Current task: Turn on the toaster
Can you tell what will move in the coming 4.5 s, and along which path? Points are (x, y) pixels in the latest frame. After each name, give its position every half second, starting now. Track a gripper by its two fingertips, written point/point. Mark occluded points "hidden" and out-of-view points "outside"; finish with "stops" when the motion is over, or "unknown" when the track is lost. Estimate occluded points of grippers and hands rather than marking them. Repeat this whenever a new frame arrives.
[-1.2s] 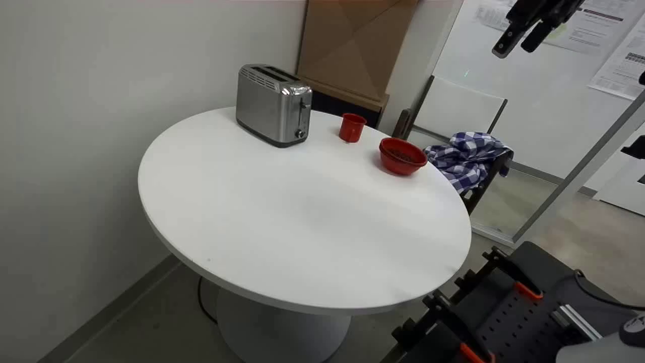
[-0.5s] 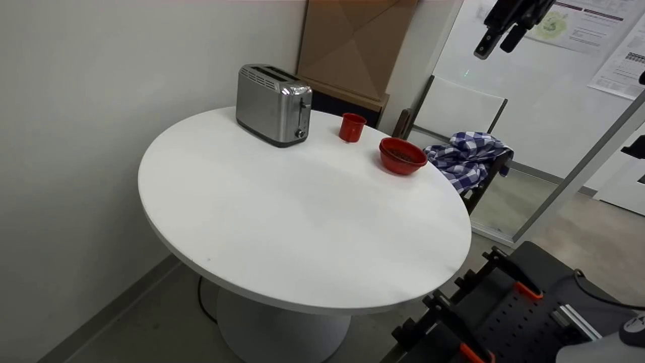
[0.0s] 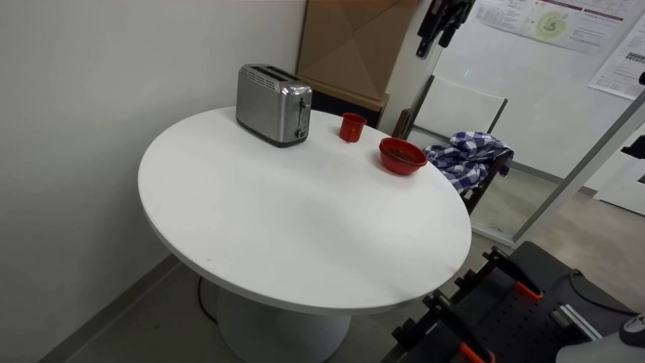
black toaster lever: (305, 105) (305, 105) (305, 105) (305, 106) (305, 107) (305, 110) (304, 118) (302, 125) stops
gripper: (442, 46)/(421, 57) (385, 47)/(364, 58) (343, 60)/(331, 67) (320, 82)/(319, 82) (311, 98)/(311, 98) (306, 112)/(306, 112) (309, 123)/(309, 123) (319, 119)/(310, 124) (332, 112)/(311, 116) (356, 107)/(332, 110)

